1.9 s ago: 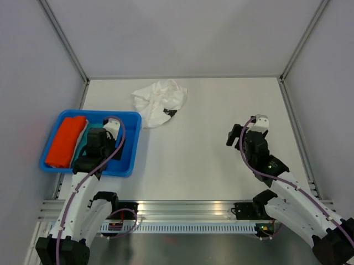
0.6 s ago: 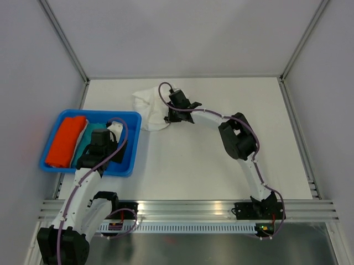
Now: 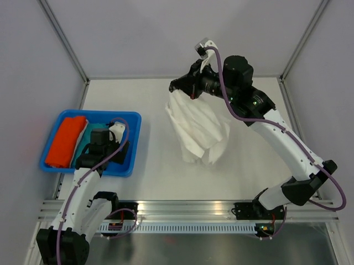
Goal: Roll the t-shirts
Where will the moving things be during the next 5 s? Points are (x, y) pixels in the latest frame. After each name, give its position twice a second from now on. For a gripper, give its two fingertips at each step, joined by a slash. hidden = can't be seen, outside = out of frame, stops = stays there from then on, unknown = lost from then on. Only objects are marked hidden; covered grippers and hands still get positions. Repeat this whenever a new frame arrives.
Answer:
white t-shirt with robot print: (199, 128) (175, 116) (183, 117) (184, 118) (184, 118) (183, 118) (186, 121) (189, 123) (189, 119) (190, 101) (202, 86)
robot's left gripper: (103, 148)/(121, 154) (121, 136)/(136, 146) (145, 107)/(155, 117) (138, 104)/(150, 111) (138, 105)/(150, 112) (138, 107)/(150, 114) (155, 115)/(165, 123) (162, 120)/(162, 120) (160, 116)/(160, 116) (151, 81)/(151, 81) (133, 58)/(133, 58)
robot's right gripper: (173, 82)/(173, 82) (205, 87)/(207, 86) (215, 114)/(224, 113) (195, 142)/(205, 136) (203, 134)/(203, 134) (211, 125)/(211, 125) (227, 107)/(227, 107) (236, 108)/(236, 108) (240, 105)/(240, 105) (243, 43)/(243, 43) (284, 47)/(284, 47)

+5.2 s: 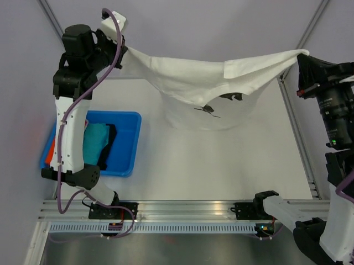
white t-shirt with robot print: (208, 86) (186, 118) (187, 138) (187, 138) (187, 138) (187, 138) (187, 137) (194, 132) (204, 124) (234, 109) (212, 98)
robot's left gripper: (126, 47)/(126, 47) (151, 44)/(151, 44) (170, 84)/(182, 94) (177, 144)/(181, 158) (181, 177)/(180, 192) (181, 190)/(181, 195) (179, 186)/(179, 186) (178, 184)/(178, 184) (168, 150)/(168, 150) (139, 83)/(139, 83) (133, 75)/(133, 75)
robot's right gripper: (301, 51)/(301, 51) (253, 68)/(253, 68) (240, 110)/(251, 114) (229, 118)/(242, 118) (229, 119)/(243, 117) (236, 124)/(248, 118) (236, 128)/(244, 118) (234, 125)/(239, 116) (248, 106)/(248, 106) (298, 84)/(298, 84) (280, 76)/(280, 76)

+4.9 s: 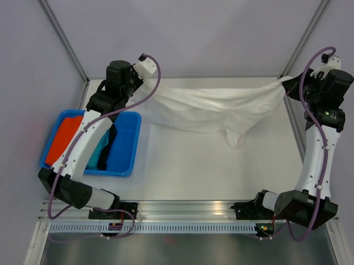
white t-shirt with robot print: (213, 109) (211, 59) (215, 93) (214, 110) (213, 112) (213, 112) (215, 113) (216, 115) stops
robot's left gripper: (130, 77)/(130, 77) (121, 39)/(121, 39) (136, 86)/(136, 86) (148, 116)/(148, 116) (154, 120)/(154, 120) (152, 122)/(152, 122) (151, 125)/(151, 125) (154, 147)/(155, 153) (151, 151)/(153, 159) (151, 150)/(151, 150) (148, 149)/(148, 149)
robot's right gripper: (285, 82)/(285, 82) (292, 28)/(292, 28) (278, 77)/(278, 77) (260, 108)/(269, 117) (261, 124)/(277, 133) (248, 150)/(258, 156) (262, 146)/(262, 146) (268, 143)/(268, 143) (269, 143)/(269, 143) (270, 143)/(270, 143) (277, 134)/(277, 134)

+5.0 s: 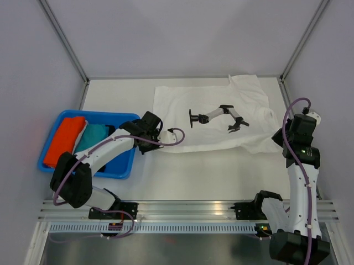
robot's left gripper: (149, 148)/(149, 148) (156, 130)/(156, 130) (154, 125)/(154, 125) (155, 122)/(155, 122) (151, 111)/(155, 117) (162, 120)/(164, 122) (161, 119)/(162, 121) (158, 118)/(161, 121) (159, 102)/(165, 110) (155, 134)/(158, 144) (158, 138)/(158, 138)
robot's right gripper: (277, 134)/(277, 134) (269, 128)/(269, 128) (267, 117)/(267, 117) (268, 115)/(268, 115) (267, 110)/(274, 114) (217, 117)/(217, 117) (208, 125)/(208, 125) (207, 113)/(207, 113) (269, 103)/(277, 110) (276, 137)/(282, 146) (281, 139)/(281, 139)

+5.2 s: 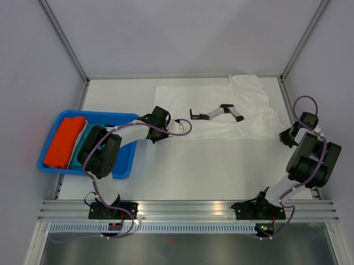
white t-shirt with robot print: (220, 112) (219, 118) (216, 128) (217, 135) stops
robot's left gripper: (158, 137)/(158, 137) (153, 144)/(153, 144) (148, 158)/(148, 158) (144, 163)/(145, 173) (163, 112)/(166, 118) (146, 105)/(154, 111) (147, 112)/(153, 116) (150, 118)/(150, 118) (148, 111)/(152, 113) (148, 111)/(151, 113) (153, 113)/(153, 113)
robot's right gripper: (281, 139)/(281, 139) (290, 138)/(290, 138) (290, 150)/(290, 150) (290, 154)/(297, 168) (283, 110)/(295, 121) (259, 100)/(270, 103) (255, 107)/(262, 108) (258, 110)/(258, 110) (259, 107)/(259, 107) (259, 109)/(259, 109) (259, 110)/(259, 110)

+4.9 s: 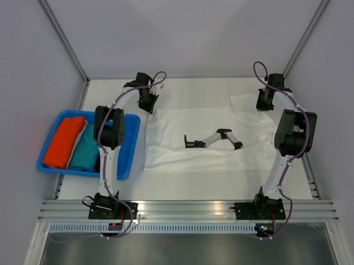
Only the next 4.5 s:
white t-shirt with robot print: (217, 137) (216, 140) (216, 145) (218, 148) (219, 148) (219, 149) (219, 149) (219, 148) (220, 146) (219, 140)
robot's left gripper: (153, 113)/(153, 113) (149, 112)/(149, 112) (148, 122)/(148, 122) (151, 126)/(151, 126) (153, 135)/(154, 142) (154, 124)/(157, 131) (154, 136)/(155, 140) (155, 137)/(155, 137) (157, 132)/(157, 132) (157, 113)/(157, 113)
robot's right gripper: (259, 110)/(259, 110) (267, 110)/(267, 110) (275, 125)/(275, 125) (276, 134)/(276, 134) (270, 136)/(280, 141) (272, 107)/(287, 114) (265, 121)/(275, 124) (268, 120)/(268, 120) (271, 111)/(271, 111) (275, 97)/(275, 97)

